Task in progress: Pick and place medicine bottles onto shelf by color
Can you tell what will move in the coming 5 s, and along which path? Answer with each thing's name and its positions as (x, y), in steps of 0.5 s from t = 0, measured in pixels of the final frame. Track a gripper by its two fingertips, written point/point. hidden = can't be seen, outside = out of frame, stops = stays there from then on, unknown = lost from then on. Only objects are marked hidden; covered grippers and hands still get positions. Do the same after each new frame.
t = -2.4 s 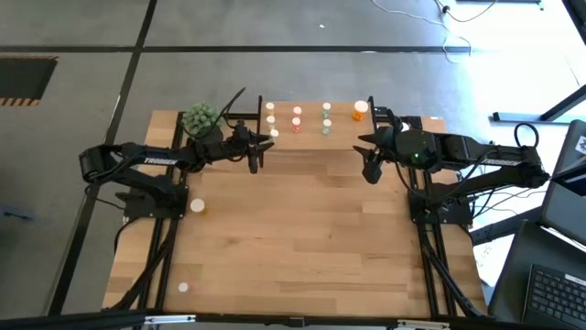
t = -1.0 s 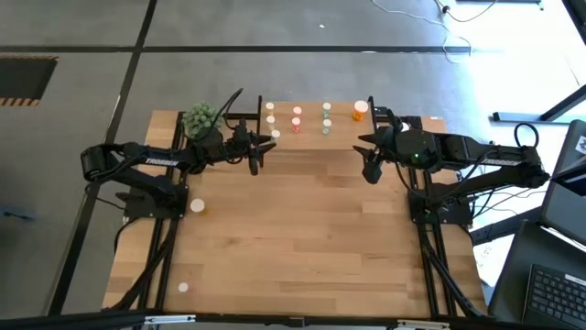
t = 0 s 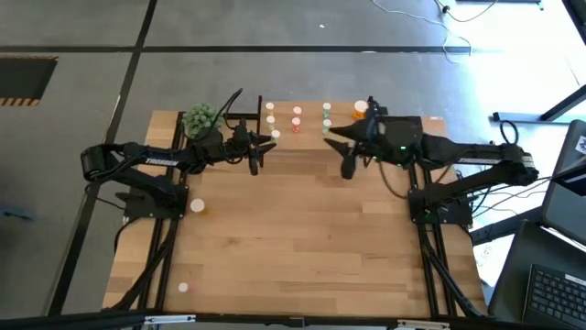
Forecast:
robot's right gripper: (325, 138)/(330, 128) (296, 132)/(300, 123) (281, 148)/(282, 138) (280, 142)/(282, 133) (280, 141)/(282, 133) (277, 142)/(278, 134) stops

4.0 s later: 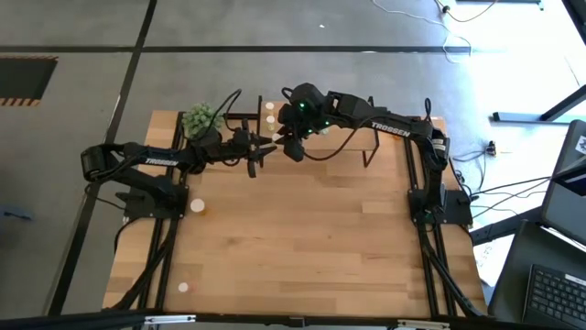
robot's left gripper: (276, 142)/(277, 147) (276, 140)/(277, 146) (275, 138)/(277, 146) (275, 141)/(277, 149) (266, 130)/(270, 138) (250, 117)/(255, 124) (245, 117)/(251, 124) stops

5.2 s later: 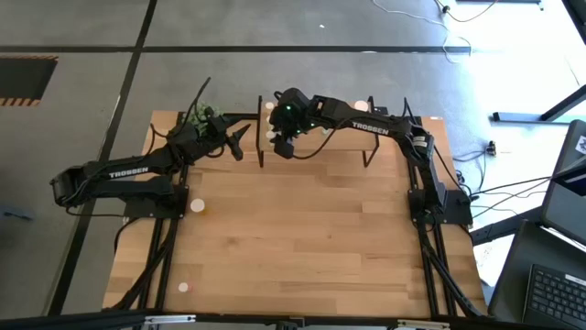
robot's left gripper: (245, 117)/(251, 124) (245, 117)/(251, 124) (245, 117)/(251, 124) (248, 123)/(252, 131) (235, 131)/(239, 139) (219, 164)/(222, 171) (202, 203)/(204, 208) (183, 214)/(181, 221) (179, 227)/(175, 235) (183, 251)/(179, 260) (173, 278)/(171, 287)
robot's right gripper: (270, 141)/(273, 131) (270, 139)/(272, 129) (274, 134)/(277, 124) (278, 123)/(281, 112) (306, 119)/(310, 106) (333, 131)/(335, 117) (351, 143)/(351, 128) (347, 148)/(347, 134) (345, 151)/(345, 137) (349, 164)/(345, 150) (349, 165)/(344, 150)

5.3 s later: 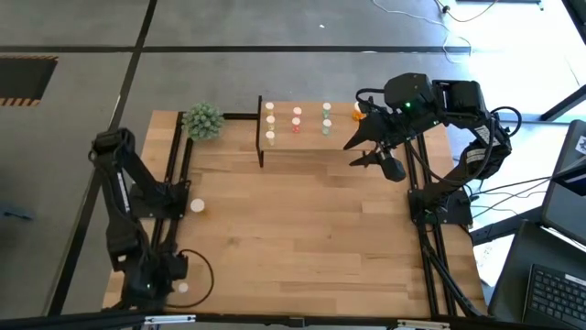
robot's left gripper: (176, 281)/(174, 291) (183, 280)/(182, 290) (184, 280)/(183, 290) (184, 280)/(183, 290) (191, 281)/(191, 290) (184, 289)/(185, 298) (183, 291)/(184, 302) (181, 286)/(183, 299) (184, 278)/(187, 293) stops

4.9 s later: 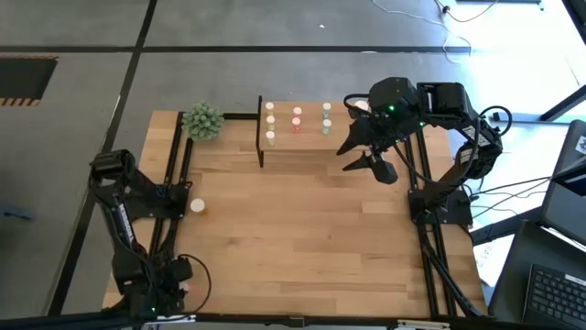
robot's left gripper: (184, 278)/(186, 293) (184, 282)/(186, 297) (182, 281)/(184, 295) (181, 280)/(184, 295) (181, 278)/(183, 291) (181, 277)/(183, 290) (181, 278)/(184, 290) (182, 280)/(184, 288) (183, 281)/(185, 288) (185, 281)/(187, 288) (188, 289)/(190, 297)

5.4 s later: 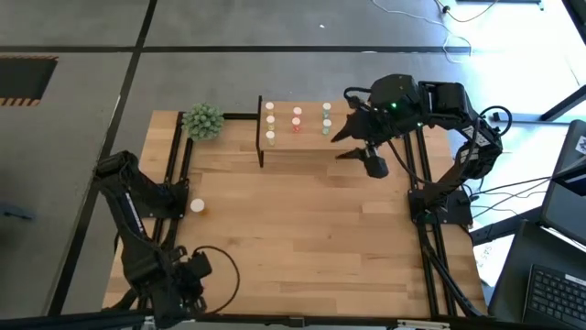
robot's left gripper: (200, 281)/(203, 288) (215, 253)/(219, 260) (241, 197)/(245, 204) (253, 154)/(256, 161) (273, 128)/(274, 135) (289, 134)/(289, 140) (295, 135)/(295, 142) stops
robot's right gripper: (336, 159)/(332, 143) (333, 138)/(333, 121) (334, 129)/(336, 113) (337, 119)/(343, 105) (343, 109)/(351, 95) (338, 118)/(344, 104) stops

